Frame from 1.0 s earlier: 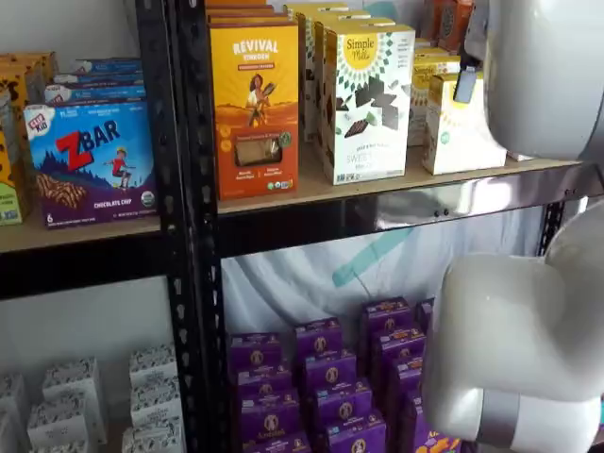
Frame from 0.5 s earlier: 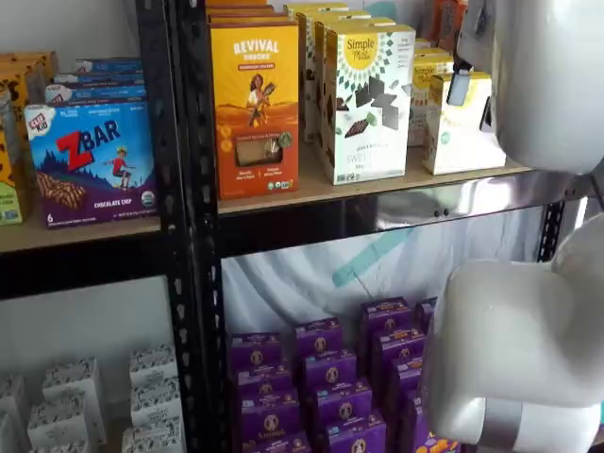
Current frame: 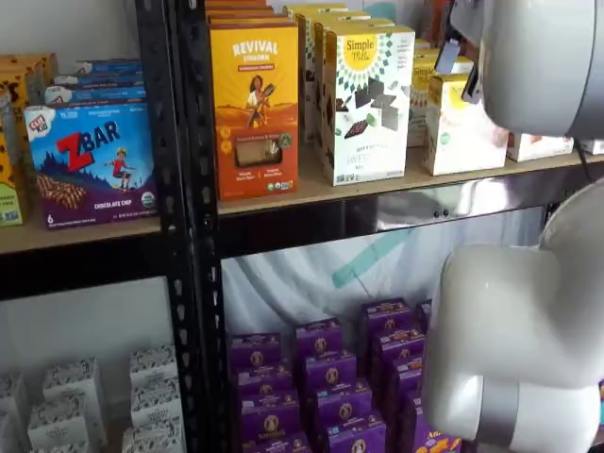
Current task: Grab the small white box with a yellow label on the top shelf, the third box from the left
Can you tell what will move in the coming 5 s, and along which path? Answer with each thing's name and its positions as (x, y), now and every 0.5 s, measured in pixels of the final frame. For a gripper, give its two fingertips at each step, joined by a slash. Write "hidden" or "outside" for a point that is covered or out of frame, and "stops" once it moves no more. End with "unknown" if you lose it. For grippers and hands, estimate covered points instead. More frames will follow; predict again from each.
small white and yellow box: (466, 123) (466, 123) (466, 123) (466, 123) (466, 123) (467, 123) (467, 123) (468, 123) (470, 123) (475, 127) (481, 134)
robot gripper: (442, 74)/(469, 102) (443, 71)/(469, 103) (446, 73)/(470, 107) (449, 81)/(473, 116) (451, 89)/(471, 118) (453, 97)/(468, 119) (454, 104)/(464, 120) (455, 106)/(463, 119) (458, 105)/(466, 118) (466, 106)/(473, 120) (473, 112)/(481, 126)

